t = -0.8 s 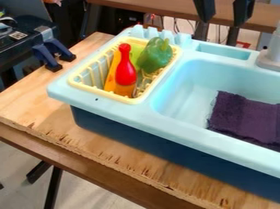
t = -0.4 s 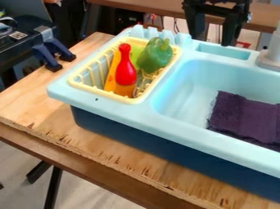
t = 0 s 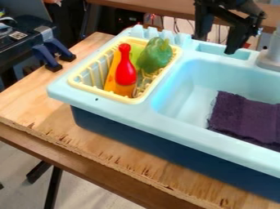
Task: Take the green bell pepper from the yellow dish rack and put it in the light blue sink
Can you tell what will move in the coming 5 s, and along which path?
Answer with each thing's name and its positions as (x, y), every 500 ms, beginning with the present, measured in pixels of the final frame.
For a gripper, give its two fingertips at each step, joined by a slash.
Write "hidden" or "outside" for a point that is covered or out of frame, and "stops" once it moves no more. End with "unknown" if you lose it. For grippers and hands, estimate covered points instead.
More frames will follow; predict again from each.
green bell pepper: (155, 55) (155, 55) (155, 55) (155, 55) (155, 55) (155, 55) (158, 51) (167, 41) (177, 32) (191, 25) (208, 31)
black robot gripper: (199, 39)/(228, 54) (181, 24)/(210, 40) (164, 9)/(192, 27) (159, 11)/(185, 27) (163, 22)/(188, 39) (159, 31)/(182, 49) (161, 34)/(182, 51) (173, 29)/(189, 41) (186, 24)/(195, 32) (202, 21)/(207, 25) (215, 23)/(221, 25)

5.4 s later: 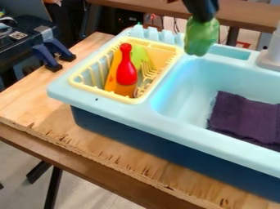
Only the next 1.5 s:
green bell pepper: (202, 35) (203, 58) (199, 70) (194, 82)
black robot gripper: (201, 22)/(208, 20) (202, 45)/(212, 43) (197, 52)/(213, 48) (192, 59)/(215, 53)

